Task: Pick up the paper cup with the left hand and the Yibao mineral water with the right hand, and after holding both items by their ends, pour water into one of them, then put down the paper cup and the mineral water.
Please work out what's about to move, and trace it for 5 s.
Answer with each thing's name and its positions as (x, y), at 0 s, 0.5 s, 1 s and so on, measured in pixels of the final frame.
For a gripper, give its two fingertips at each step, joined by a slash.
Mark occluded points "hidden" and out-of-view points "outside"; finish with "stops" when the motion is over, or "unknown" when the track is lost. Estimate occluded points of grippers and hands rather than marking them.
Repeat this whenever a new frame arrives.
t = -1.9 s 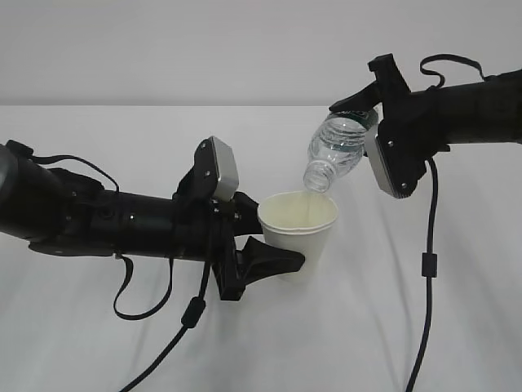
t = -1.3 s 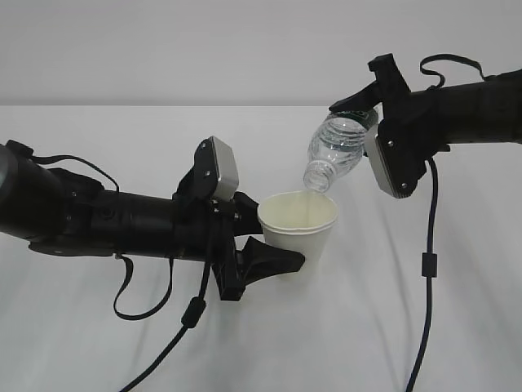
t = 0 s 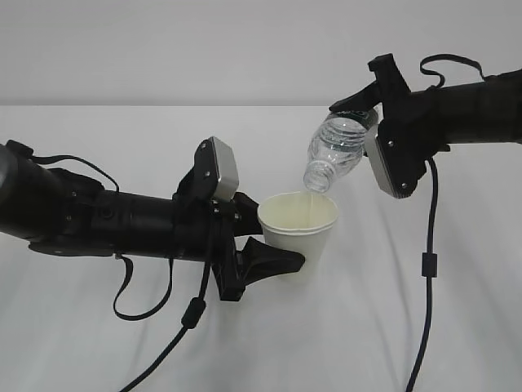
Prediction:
clear water bottle with green label: (343, 140) (343, 140) (343, 140) (343, 140) (342, 134) (342, 134) (342, 134) (342, 134) (342, 133) stops
robot's right gripper: (347, 141)/(335, 109) (347, 141)/(335, 109) (347, 141)/(335, 109) (347, 141)/(335, 109) (346, 135)/(335, 103) (346, 135)/(335, 103) (346, 135)/(335, 103) (346, 135)/(334, 104) (346, 135)/(334, 103) (346, 130)/(334, 98) (346, 130)/(334, 98)

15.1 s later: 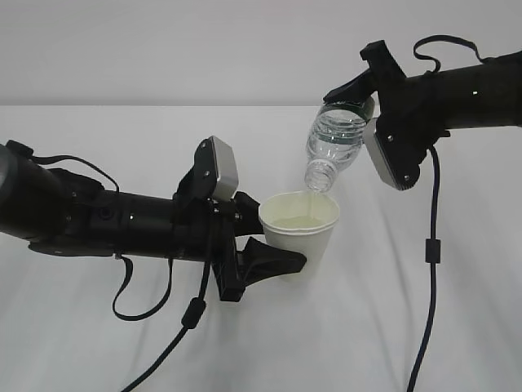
clear water bottle with green label: (339, 131) (339, 130) (338, 126) (336, 121) (334, 116) (333, 81) (338, 54) (350, 34) (366, 32) (384, 36) (411, 38)
robot's right gripper: (343, 129)/(329, 99) (343, 128)/(330, 98) (343, 128)/(330, 98) (342, 128)/(329, 97) (335, 125)/(327, 90) (331, 103)/(334, 65) (331, 89)/(343, 54) (337, 66)/(358, 39) (346, 68)/(372, 50) (360, 69)/(387, 55) (389, 66)/(417, 56)

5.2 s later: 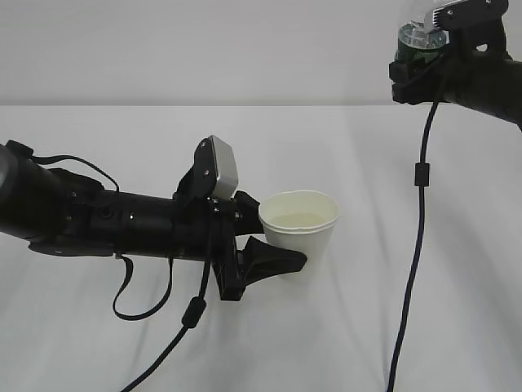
clear water bottle with green label: (422, 39) (440, 61) (459, 83) (467, 102) (462, 119) (457, 135) (452, 146) (448, 148) (445, 151) (440, 155) (436, 159)
robot's right gripper: (398, 73)/(426, 63) (411, 108)/(440, 101) (423, 122)/(454, 116) (440, 133)/(472, 129) (437, 137)/(469, 133) (427, 159)/(458, 153) (420, 181)/(450, 175) (416, 183)/(445, 177) (414, 177)/(443, 171) (407, 186)/(434, 180) (406, 186)/(433, 181)

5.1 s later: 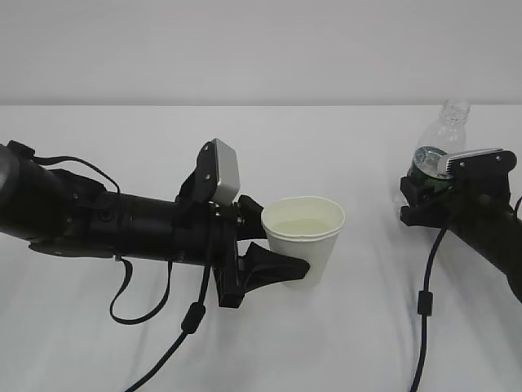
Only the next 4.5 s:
white paper cup: (303, 240) (302, 241) (302, 241) (302, 242) (302, 242) (302, 243) (302, 243) (300, 235) (291, 218) (276, 203)
clear water bottle with green label: (435, 160) (431, 168) (425, 169) (419, 170) stops
robot's left gripper: (294, 235)/(304, 264) (294, 235)/(303, 264) (294, 236)/(303, 265) (293, 236)/(303, 265) (292, 237)/(302, 266) (292, 237)/(302, 266) (292, 237)/(302, 266) (291, 231)/(302, 259) (281, 215)/(296, 238) (267, 201)/(283, 221)
robot's right gripper: (406, 186)/(433, 181) (403, 194)/(430, 189) (396, 195)/(424, 189) (385, 203)/(420, 193) (390, 195)/(427, 184) (395, 206)/(432, 196) (407, 189)/(446, 179) (428, 183)/(471, 173) (451, 184)/(498, 172) (466, 177)/(517, 164)

